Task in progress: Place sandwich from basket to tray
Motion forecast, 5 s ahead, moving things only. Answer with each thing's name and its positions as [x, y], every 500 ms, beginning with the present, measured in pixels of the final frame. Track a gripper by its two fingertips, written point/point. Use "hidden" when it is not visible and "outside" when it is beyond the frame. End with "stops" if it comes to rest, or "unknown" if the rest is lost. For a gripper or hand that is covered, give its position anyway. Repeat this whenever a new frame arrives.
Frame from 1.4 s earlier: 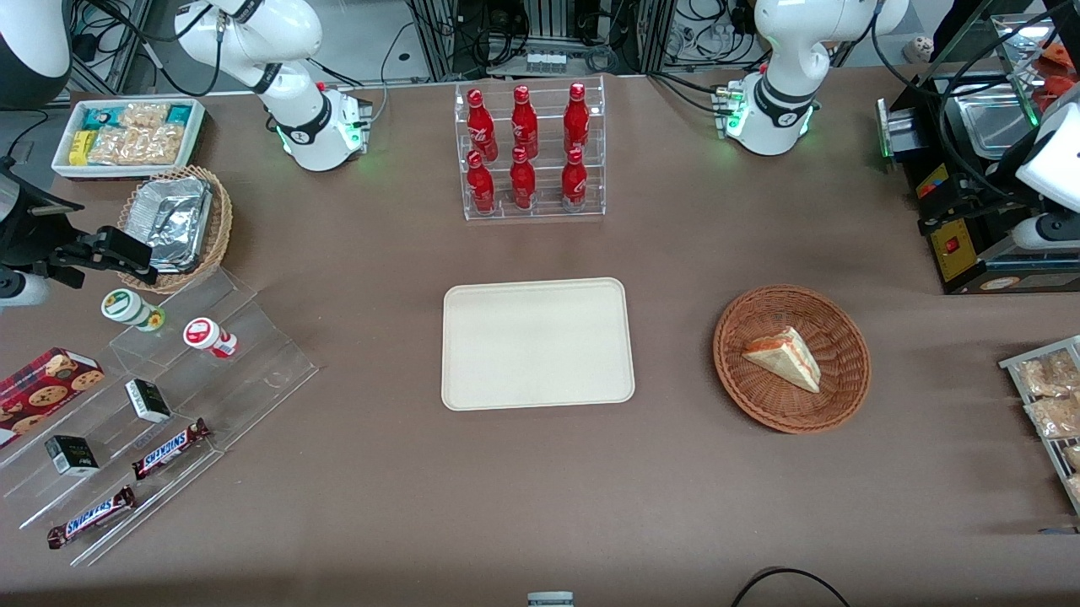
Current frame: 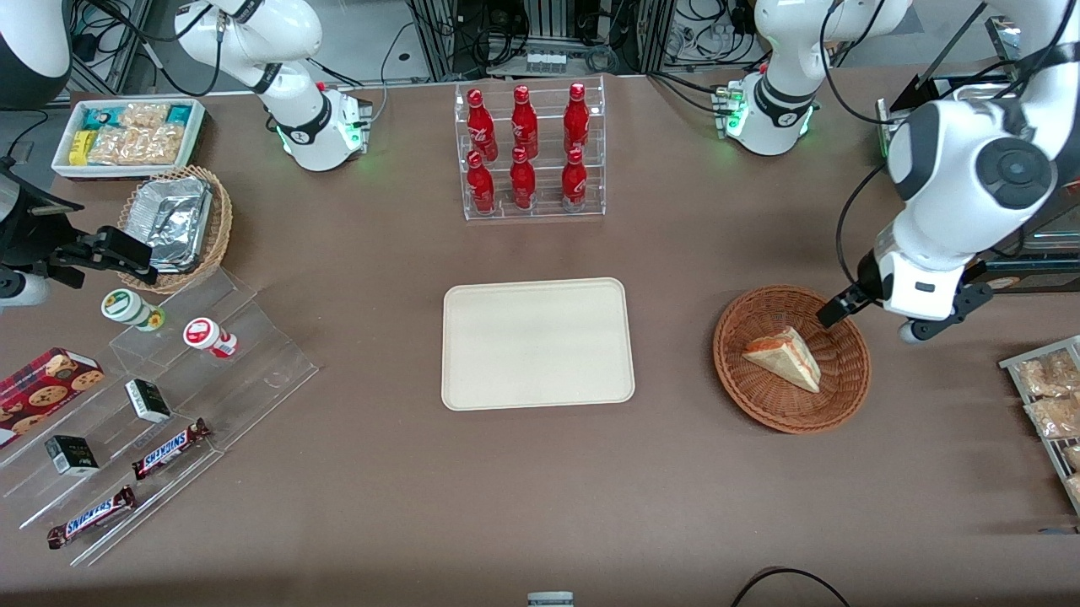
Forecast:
triangular sandwich: [785, 357] [785, 357] [785, 357] [785, 357] [785, 357] [788, 357] [773, 353] [667, 338] [572, 334] [548, 335] [533, 336]
gripper: [825, 323]/[866, 295] [803, 338]/[828, 301] [790, 351]/[811, 314] [782, 360]/[799, 323] [774, 361]/[789, 330] [782, 352]/[788, 340] [766, 339]/[772, 331] [653, 307]/[661, 302] [560, 304]/[568, 302] [531, 307]/[538, 307] [530, 317]/[537, 316]

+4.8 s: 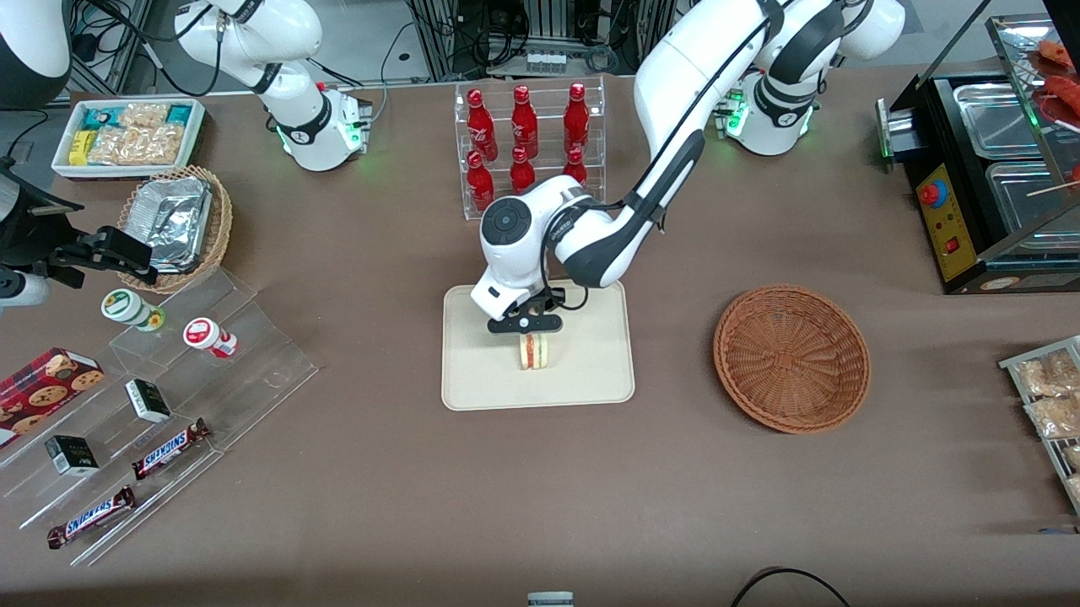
gripper: [531, 314]/[538, 314] [530, 318]/[538, 317] [512, 318]/[549, 316] [546, 301]/[599, 289] [632, 288]/[690, 269] [741, 288]/[805, 270] [854, 267]/[922, 257] [882, 252]/[950, 248] [873, 243]/[940, 240] [890, 238]/[959, 234] unknown

